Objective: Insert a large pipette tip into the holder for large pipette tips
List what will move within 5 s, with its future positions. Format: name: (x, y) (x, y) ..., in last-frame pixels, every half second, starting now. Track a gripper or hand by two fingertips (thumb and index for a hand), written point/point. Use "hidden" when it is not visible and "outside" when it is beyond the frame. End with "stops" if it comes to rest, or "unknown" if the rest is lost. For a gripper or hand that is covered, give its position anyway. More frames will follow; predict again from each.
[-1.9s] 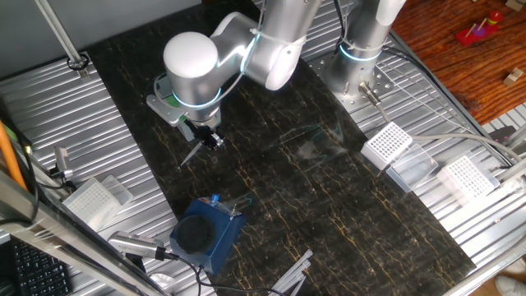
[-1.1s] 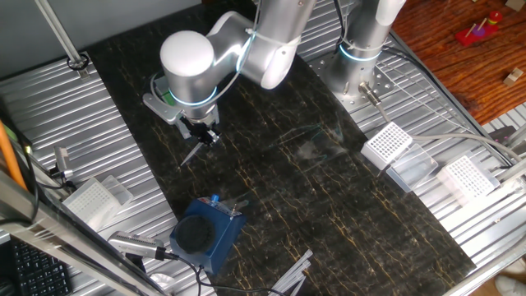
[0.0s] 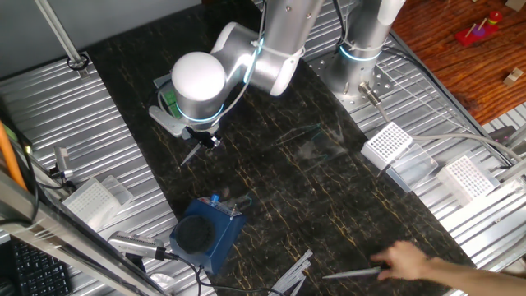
large translucent pipette tip: (197, 148) (197, 148) (199, 152) (200, 157) (204, 163) (213, 172) stops
large translucent pipette tip: (353, 273) (353, 266) (352, 268) (352, 269) (353, 271) (357, 270) (354, 267) (353, 264) (355, 250) (351, 250) (334, 255)
hand on the right: (379, 278)/(372, 258) (376, 264)/(374, 257) (376, 265)/(373, 257) (375, 266)/(372, 258) (380, 267)/(373, 258) (398, 267)/(378, 252) (374, 258)/(369, 247) (368, 252)/(364, 244) (356, 250)/(351, 247) (358, 245)/(346, 253) (357, 248)/(352, 240)
gripper: (204, 144)/(199, 140) (203, 146)/(198, 142) (200, 148)/(197, 144) (198, 147)/(197, 145) (206, 161)/(204, 159) (216, 171)/(214, 169) (217, 171)/(214, 167) (225, 169)/(218, 160) (228, 168)/(225, 163) (232, 170)/(228, 165) (233, 168)/(229, 162)

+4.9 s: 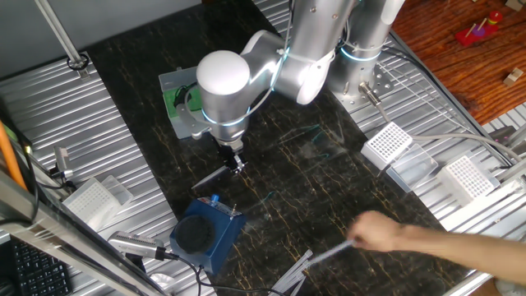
large translucent pipette tip: (215, 173) (215, 174) (216, 174) (216, 173) (216, 173) (215, 173) (215, 174) (217, 175) (220, 172) (223, 176) (225, 178)
large translucent pipette tip: (330, 252) (346, 264) (353, 269) (352, 269) (352, 270) (352, 271) (353, 250) hidden hidden hidden (357, 256)
hand on the right: (354, 244)/(348, 237) (370, 261)/(367, 253) (377, 269)/(374, 260) (359, 273)/(355, 263) (349, 275)/(345, 263) (369, 271)/(368, 260) (359, 251)/(358, 242) (351, 240)/(346, 243) (352, 245)/(345, 254) (352, 255)/(348, 252) (354, 260)/(353, 250)
gripper: (232, 169)/(228, 164) (233, 168)/(229, 163) (233, 166)/(229, 161) (235, 165)/(231, 160) (234, 165)/(231, 160) (233, 164)/(232, 161) (234, 163)/(232, 160) (235, 164)/(233, 162) (240, 162)/(238, 159) (244, 164)/(243, 162) (247, 168)/(246, 165)

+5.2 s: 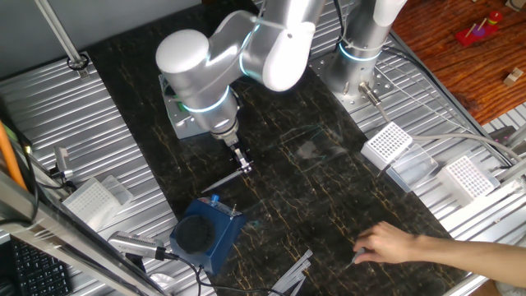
large translucent pipette tip: (357, 256) (359, 254) (361, 253) (360, 255) (359, 258) (358, 260) (359, 264) (362, 265) (368, 262) (375, 259) (379, 259)
hand on the right: (355, 261)/(354, 249) (357, 258)/(359, 246) (358, 257)/(362, 245) (365, 259)/(369, 248) (373, 261)/(376, 251) (381, 263)/(384, 254) (382, 268)/(384, 259) (383, 267)/(384, 258) (383, 255)/(385, 247) (384, 244)/(386, 236) (382, 235)/(381, 233)

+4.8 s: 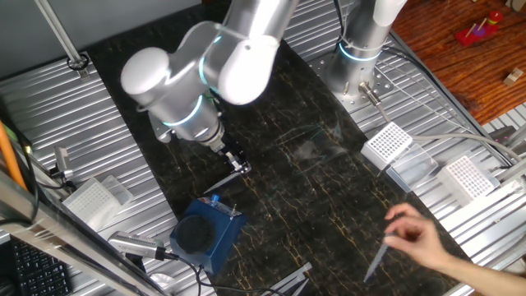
large translucent pipette tip: (377, 258) (382, 259) (402, 264) (382, 270) (374, 264) (384, 255) (390, 252) (391, 251) (389, 249) (378, 246) (369, 243)
large translucent pipette tip: hidden hidden hidden hidden hidden hidden hidden (294, 206) (277, 181) hidden hidden
hand on the right: (385, 239)/(386, 231) (378, 229)/(374, 237) (364, 242)/(347, 220) (375, 240)/(365, 240) (385, 235)/(379, 243) (391, 240)/(386, 237) (392, 245)/(388, 236) (391, 245)/(388, 237) (393, 240)/(391, 234) (398, 236)/(396, 232) (393, 247)/(392, 251)
hand on the left: outside outside outside outside outside outside outside (304, 218)/(303, 207) (284, 192)/(282, 181) outside outside

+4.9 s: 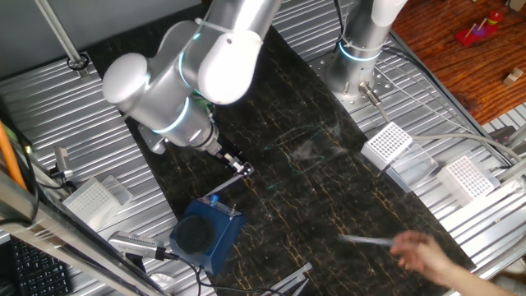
large translucent pipette tip: (225, 184) (223, 186) (230, 173) (229, 167) stops
large translucent pipette tip: (369, 240) (370, 256) stops
hand on the right: (394, 242)/(392, 248) (389, 268)/(393, 263) (387, 275)/(393, 267) (387, 275)/(393, 267) (387, 275)/(393, 267) (387, 275)/(393, 267) (387, 275)/(393, 267) (387, 275)/(393, 267) (387, 275)/(393, 267) (387, 274)/(393, 267) (388, 271)/(390, 272)
gripper: (250, 170)/(248, 168) (248, 172)/(246, 170) (250, 163)/(248, 161) stops

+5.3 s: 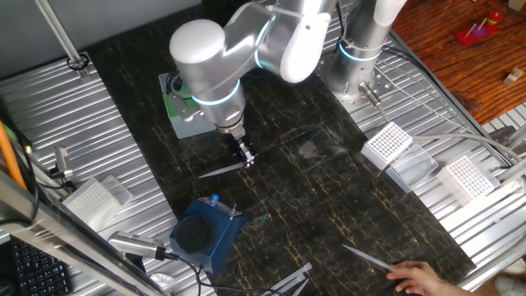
large translucent pipette tip: (225, 169) (225, 171) (225, 173) (224, 175) (224, 177) (224, 178) (225, 179) stops
large translucent pipette tip: (371, 258) (371, 257) (369, 258) (369, 259) (369, 260) (369, 260) (368, 261) (368, 263) (367, 264) (366, 270) (364, 278)
hand on the right: (390, 268)/(388, 276) (392, 263)/(390, 277) (391, 264)/(390, 278) (390, 264)/(390, 278) (390, 264)/(390, 278) (390, 265)/(390, 278) (390, 265)/(390, 278) (390, 266)/(390, 279) (390, 267)/(390, 279) (388, 276)/(389, 279) (386, 289)/(388, 279)

